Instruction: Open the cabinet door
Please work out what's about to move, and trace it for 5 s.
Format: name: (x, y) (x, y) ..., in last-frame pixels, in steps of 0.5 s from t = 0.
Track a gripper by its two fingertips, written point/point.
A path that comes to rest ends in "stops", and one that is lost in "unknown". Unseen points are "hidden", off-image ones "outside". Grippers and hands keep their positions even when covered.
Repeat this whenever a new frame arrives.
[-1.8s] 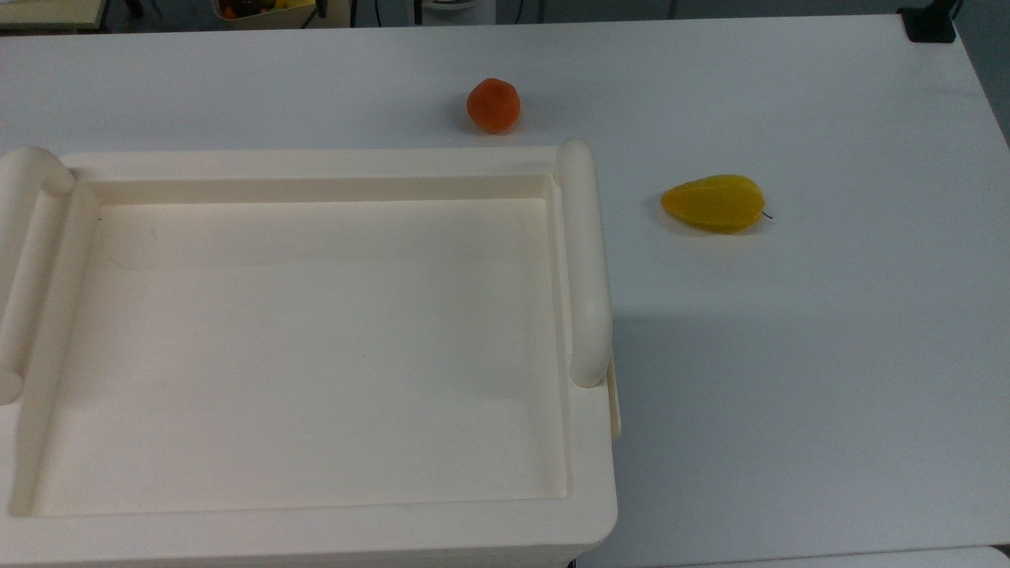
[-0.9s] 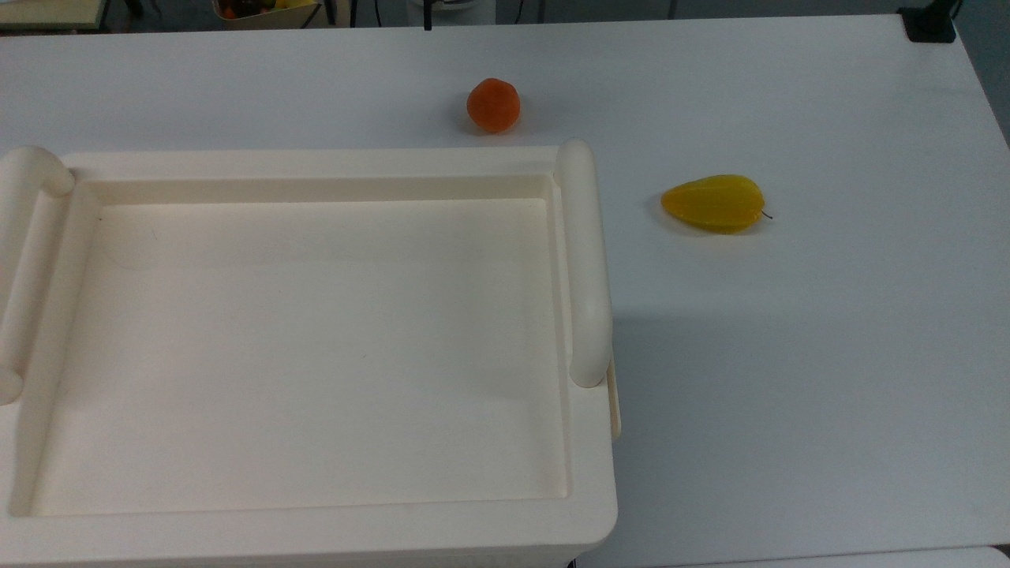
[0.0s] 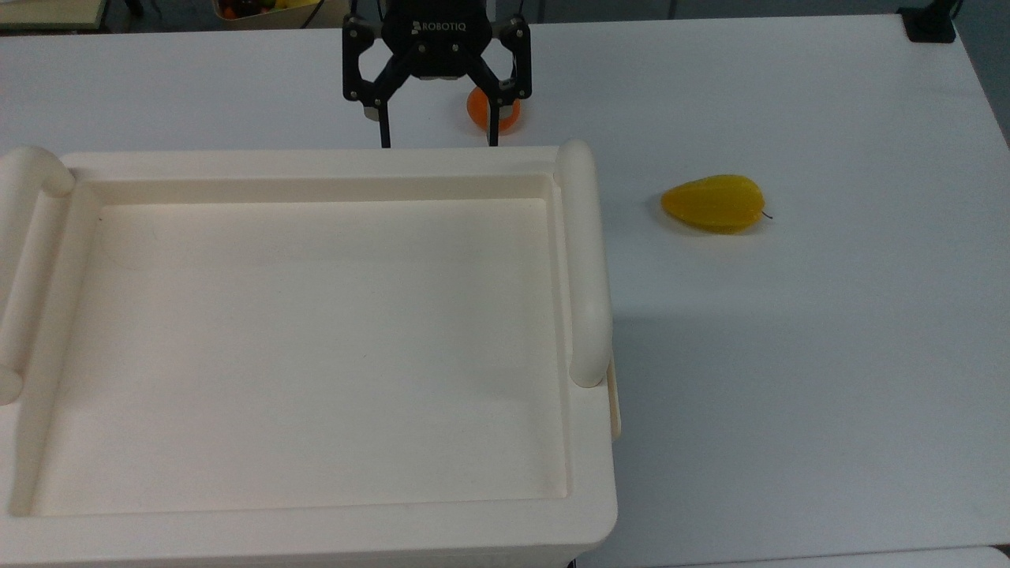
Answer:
gripper: (393, 141)/(490, 138) (439, 190)/(539, 183) (474, 215)/(531, 210) (477, 215)/(528, 211) (475, 218)/(525, 214) (474, 219)/(525, 216) (473, 221)/(524, 219) (474, 224)/(525, 222) (478, 226)/(518, 225) (485, 227)/(509, 226) (487, 220)/(507, 219)

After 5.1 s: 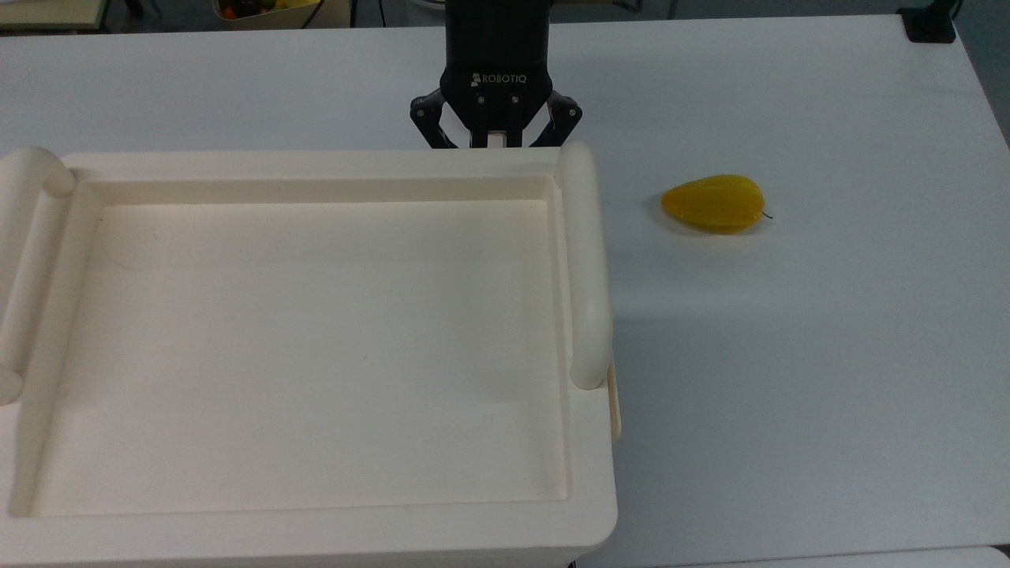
cream plastic cabinet door: hidden hidden hidden hidden hidden hidden (350, 207) (346, 192) (339, 181) (334, 174) (304, 153)
gripper: (486, 214)/(506, 214) (475, 213)/(517, 213) (484, 228)/(515, 227) (492, 228)/(507, 228) (491, 223)/(507, 223) (491, 214)/(506, 214) (472, 178)/(519, 178) (427, 83)/(529, 86) (418, 27)/(530, 31) (441, 86)/(553, 87) (424, 83)/(528, 87)

